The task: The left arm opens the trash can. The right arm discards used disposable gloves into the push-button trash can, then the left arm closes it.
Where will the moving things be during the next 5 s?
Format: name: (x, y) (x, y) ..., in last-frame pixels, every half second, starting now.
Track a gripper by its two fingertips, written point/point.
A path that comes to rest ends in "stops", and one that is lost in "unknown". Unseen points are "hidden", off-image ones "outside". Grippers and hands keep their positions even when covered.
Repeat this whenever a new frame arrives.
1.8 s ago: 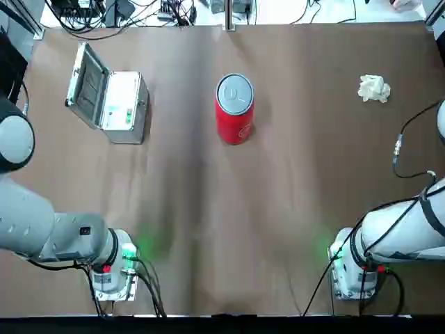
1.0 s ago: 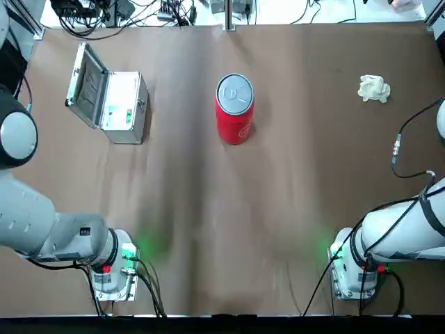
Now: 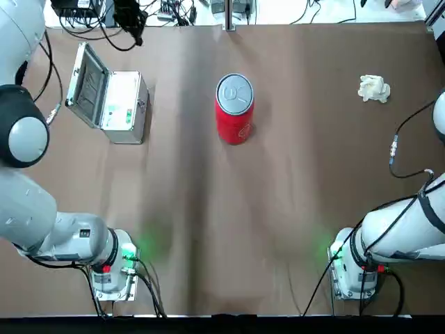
crumpled white disposable gloves: (374, 88) (374, 88) (374, 88) (374, 88) (374, 88) (374, 88) (374, 89) (374, 90) (377, 82) (377, 63) (371, 39)
left gripper: (138, 45)/(141, 45) (180, 53)/(183, 52) (216, 61)/(219, 61) (232, 72)/(235, 71) (240, 80)/(242, 79) (243, 87)/(246, 86) (246, 90)/(248, 89) (246, 91)/(249, 90) (245, 90)/(248, 89) (235, 79)/(242, 79) (217, 58)/(230, 58)
right gripper: (362, 7)/(386, 8) (371, 35)/(393, 40) (379, 61)/(399, 69) (381, 75)/(399, 85) (375, 75)/(390, 88) (369, 77)/(384, 91) (370, 80)/(382, 92) (374, 83)/(381, 89) (380, 72)/(384, 75) (381, 50)/(385, 52) (376, 23)/(379, 25)

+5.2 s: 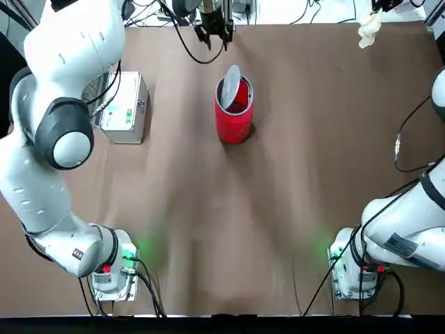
crumpled white disposable gloves: (369, 30) (325, 38) (285, 60) (262, 71) (251, 78) (246, 79) (246, 76) (246, 78) (246, 86) (245, 91) (244, 92)
left gripper: (209, 50)/(226, 50) (170, 33)/(194, 33) (132, 20)/(157, 17) (103, 22)/(129, 19) (95, 26)/(121, 23) (91, 26)/(117, 24) (88, 24)/(114, 21) stops
right gripper: (373, 13)/(377, 15) (327, 21)/(331, 22) (287, 43)/(291, 45) (264, 55)/(268, 57) (251, 63)/(256, 65) (247, 64)/(251, 66) (247, 61)/(251, 64) (247, 64)/(251, 66) (247, 72)/(251, 74) (246, 75)/(250, 77) (245, 77)/(249, 79)

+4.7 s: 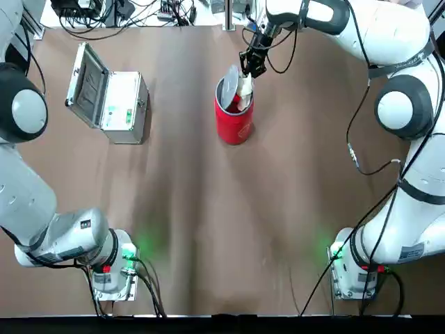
left gripper: (86, 22)/(112, 19) (85, 22)/(112, 19) (85, 22)/(111, 19) (85, 22)/(111, 19) (88, 22)/(111, 19) (96, 21)/(110, 19) (107, 21)/(114, 19) (123, 20)/(127, 19) (143, 27)/(147, 26) (171, 38)/(174, 38) (204, 52)/(207, 51)
right gripper: (245, 76)/(250, 78) (244, 78)/(249, 80) (243, 80)/(248, 82) (243, 80)/(248, 82) (242, 80)/(248, 83) (238, 80)/(249, 85) (235, 79)/(252, 88) (235, 75)/(254, 86) (250, 61)/(268, 74) (285, 44)/(302, 57) (327, 27)/(345, 39)

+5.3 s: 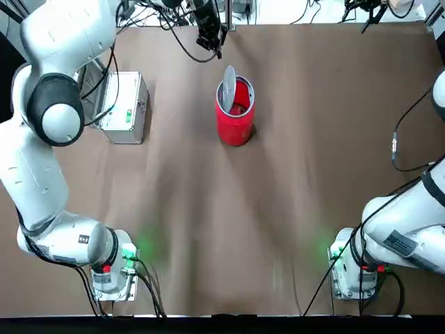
left gripper: (218, 59)/(221, 58) (225, 69)/(228, 68) (233, 73)/(236, 72) (239, 80)/(242, 79) (244, 86)/(247, 85) (247, 90)/(249, 89) (247, 91)/(250, 91) (247, 94)/(250, 93) (246, 94)/(249, 93) (245, 93)/(248, 92) (242, 85)/(245, 85)
right gripper: (342, 22)/(362, 33) (348, 15)/(368, 27) outside outside (359, 0)/(380, 7) (363, 0)/(384, 6) (366, 4)/(391, 7) (366, 4)/(391, 5) (366, 2)/(390, 4) (366, 1)/(390, 2) outside

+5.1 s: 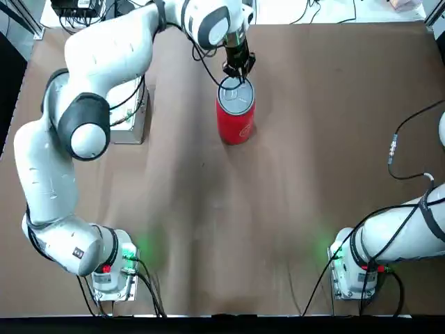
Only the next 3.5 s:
left gripper: (241, 83)/(245, 83) (211, 63)/(224, 61) (166, 39)/(191, 36) (119, 20)/(145, 17) (78, 19)/(103, 16) (72, 15)/(97, 13) outside outside

